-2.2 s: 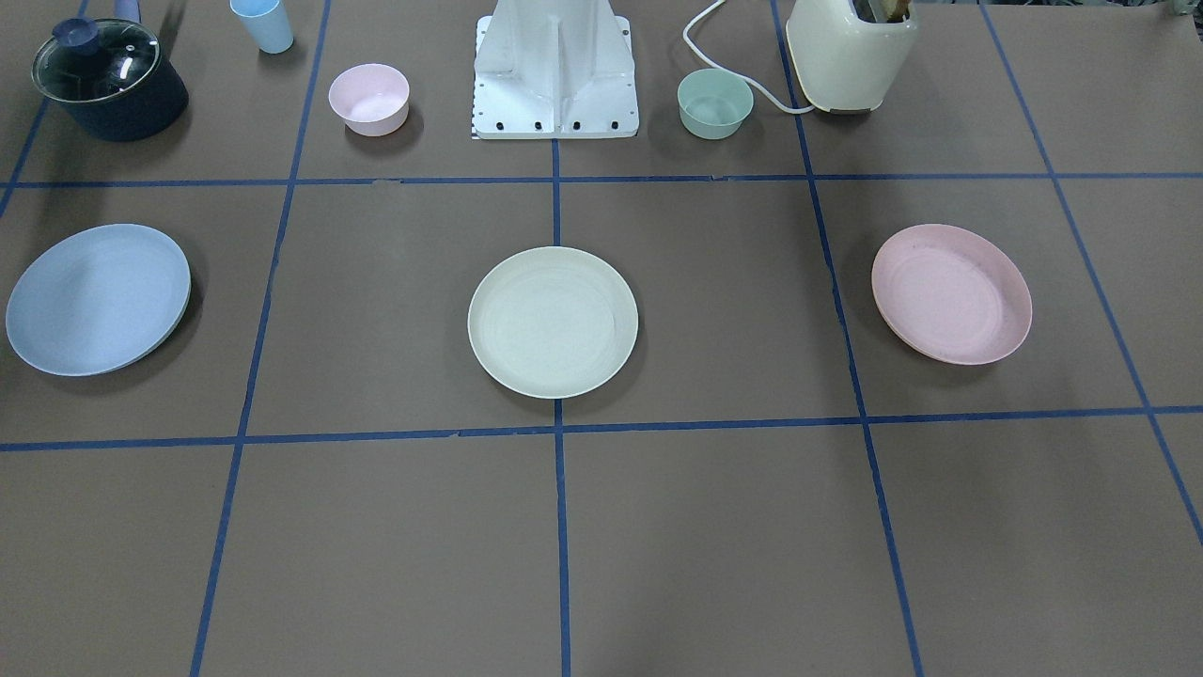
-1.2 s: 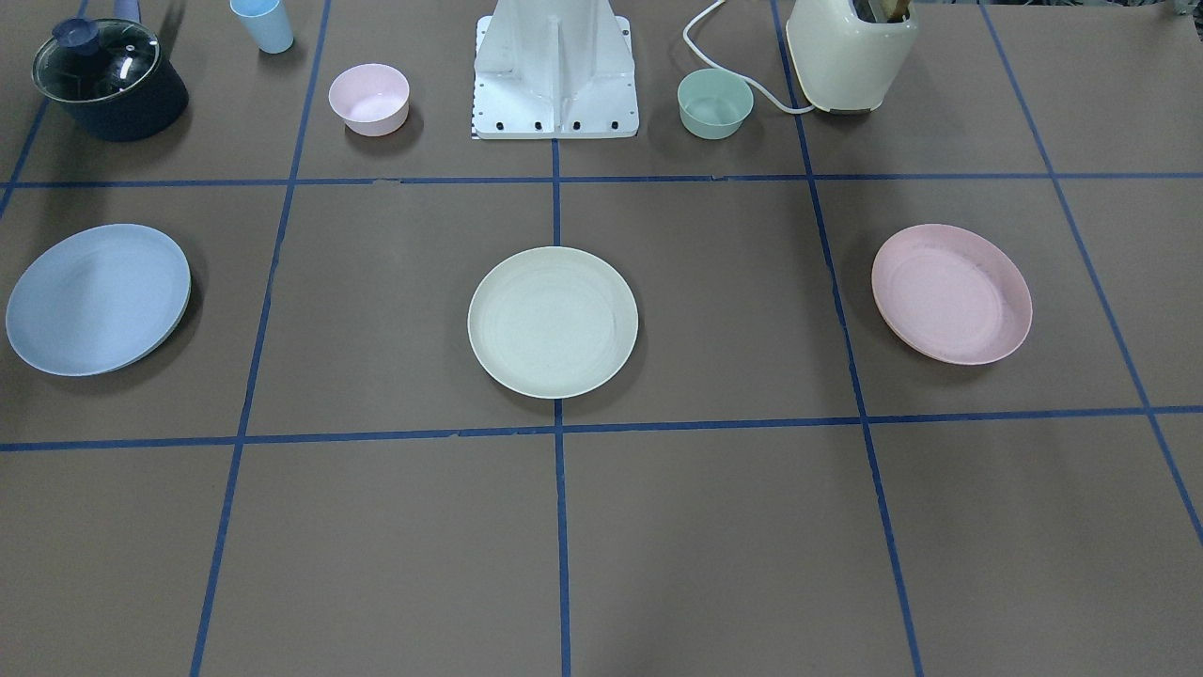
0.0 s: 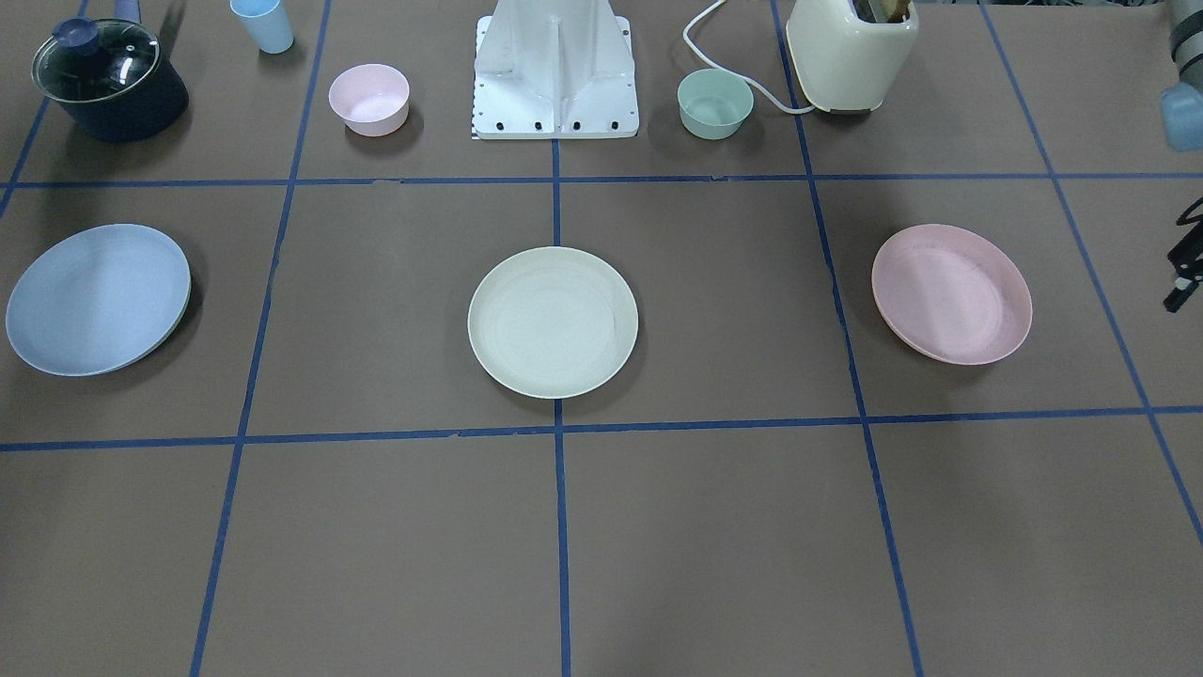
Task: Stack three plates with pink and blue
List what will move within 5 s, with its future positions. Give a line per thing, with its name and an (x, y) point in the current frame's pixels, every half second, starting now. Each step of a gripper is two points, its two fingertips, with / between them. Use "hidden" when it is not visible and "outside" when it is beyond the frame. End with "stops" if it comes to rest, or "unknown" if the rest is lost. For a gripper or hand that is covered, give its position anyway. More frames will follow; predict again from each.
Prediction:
pink plate: (951, 293) (951, 293) (951, 293) (948, 288) (942, 277) (888, 273) (722, 287) (607, 299) (579, 308) (552, 317) (549, 318)
robot's left gripper: outside/(1174, 311) (1128, 343)/(1063, 320) (1055, 334)/(1001, 314) (1023, 329)/(1009, 323) (1013, 304)/(1009, 302) (1011, 304)/(1008, 303) (855, 326)/(852, 325) (664, 315)/(661, 314) (627, 319)/(624, 319) (636, 327)/(622, 323) (694, 325)/(633, 301)

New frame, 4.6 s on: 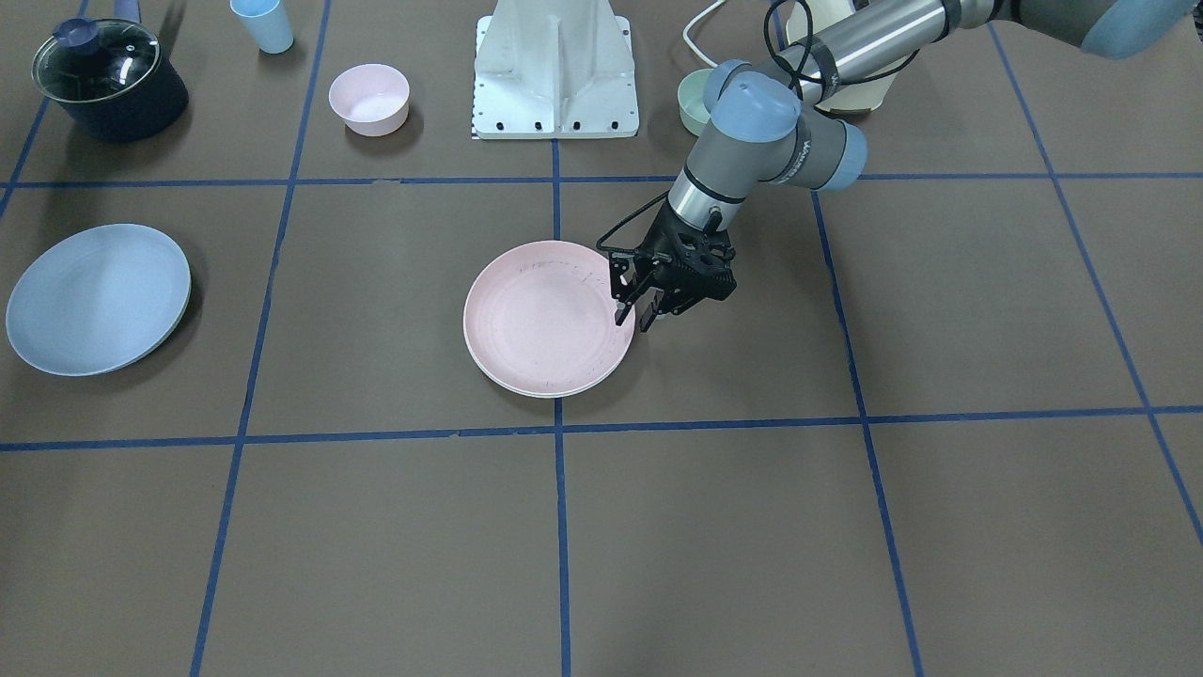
blue plate: (98, 299) (98, 299) (98, 299) (98, 299) (98, 299) (101, 295) (129, 295) (254, 323) (407, 334) (517, 328) (538, 320)
robot's left gripper: (639, 327)/(619, 321) (707, 326)/(645, 300) (897, 342)/(830, 301) (999, 348)/(927, 304) (1002, 347)/(929, 303) (1001, 347)/(929, 303) stops
robot's right gripper: outside outside outside (30, 291)/outside (54, 298)/(10, 303) (46, 303)/(36, 304) (69, 322)/(65, 323) (153, 344)/(150, 344) (340, 342)/(337, 343) (459, 319)/(456, 319) (476, 307)/(472, 308)

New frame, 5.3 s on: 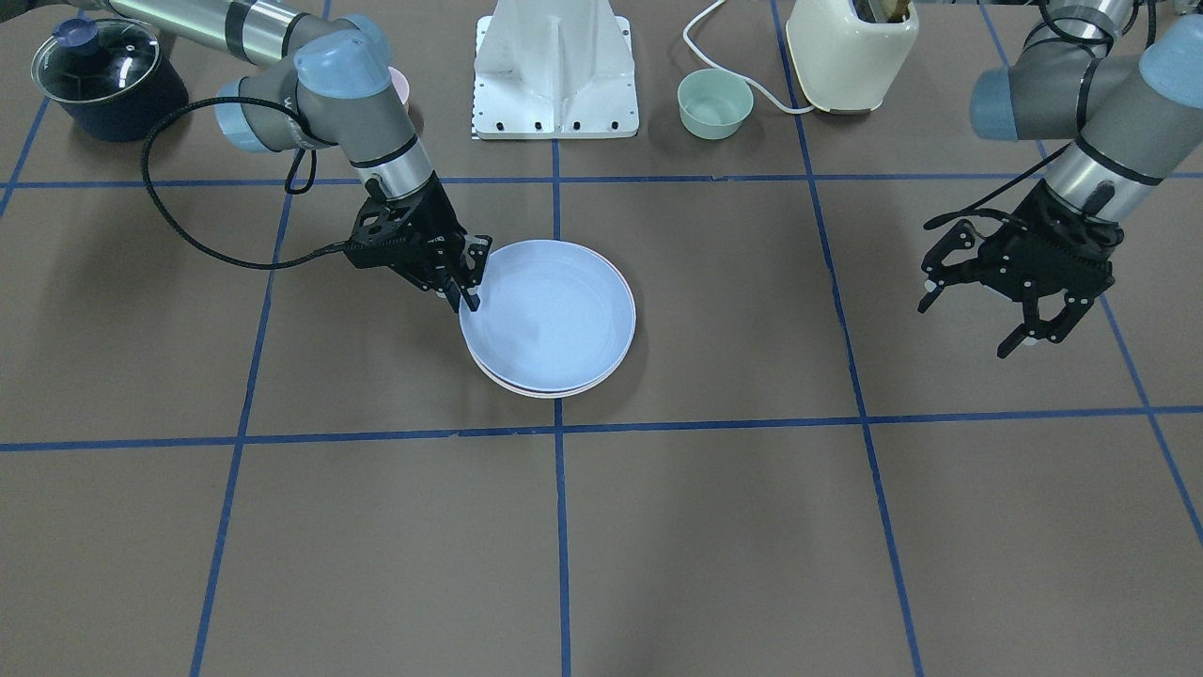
robot's left gripper: (996, 352)/(924, 311) (999, 351)/(927, 310) (1045, 351)/(968, 313) outside/(1137, 305) outside outside outside stops
robot's right gripper: (485, 305)/(463, 308) (476, 320)/(410, 318) (310, 361)/(231, 370) outside outside outside outside stops

